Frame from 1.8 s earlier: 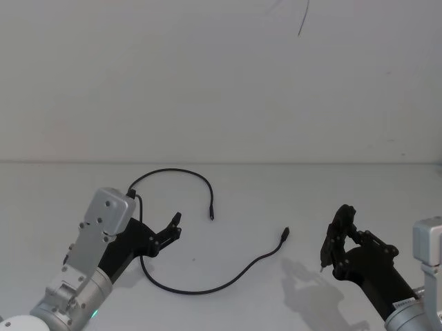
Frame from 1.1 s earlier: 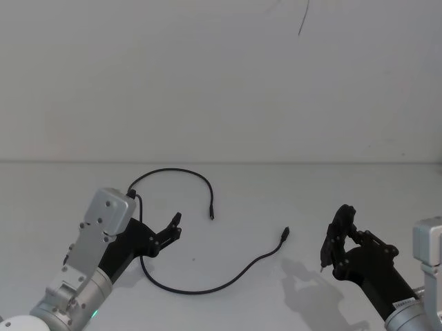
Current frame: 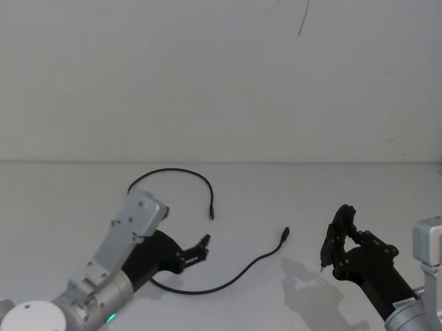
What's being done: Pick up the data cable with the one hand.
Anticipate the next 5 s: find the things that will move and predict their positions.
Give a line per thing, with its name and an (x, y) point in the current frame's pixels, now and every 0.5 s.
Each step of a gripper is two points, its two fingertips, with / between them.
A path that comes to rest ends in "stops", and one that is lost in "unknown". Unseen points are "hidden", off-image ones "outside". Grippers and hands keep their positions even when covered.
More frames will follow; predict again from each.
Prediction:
left gripper: (166, 208)/(208, 235) (220, 233)/(259, 264) (262, 233)/(298, 264) (258, 232)/(295, 261) (254, 230)/(291, 257) (249, 230)/(286, 254) (242, 232)/(279, 254) (235, 240)/(272, 260) (234, 248)/(269, 267) (238, 252)/(266, 267) (248, 259)/(257, 264)

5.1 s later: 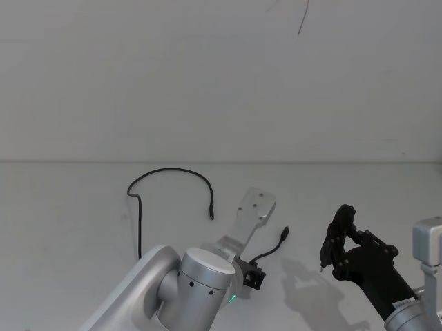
black data cable: (194, 233) (190, 232) (196, 229) (203, 228) (212, 232) (221, 240) (224, 244) stops
black electric test pen: (336, 235) (336, 235) (353, 207) (372, 180) (401, 160) (415, 166) (424, 178) (417, 184) (413, 191) (417, 196) (421, 197)
left gripper: (250, 260)/(255, 263) (244, 258)/(249, 261) (254, 250)/(259, 254) (263, 245)/(268, 251) (269, 254)/(272, 261) (267, 267)/(271, 276) (268, 274)/(271, 284) (268, 276)/(271, 286) stops
right gripper: (333, 228)/(348, 223) (333, 228)/(348, 223) (351, 204)/(365, 196) (372, 180)/(386, 169) (404, 164)/(417, 151) (422, 170)/(434, 156) (433, 180)/(441, 166) (428, 185)/(439, 171) (425, 190)/(438, 176) (429, 195)/(441, 181) (433, 198)/(441, 184)

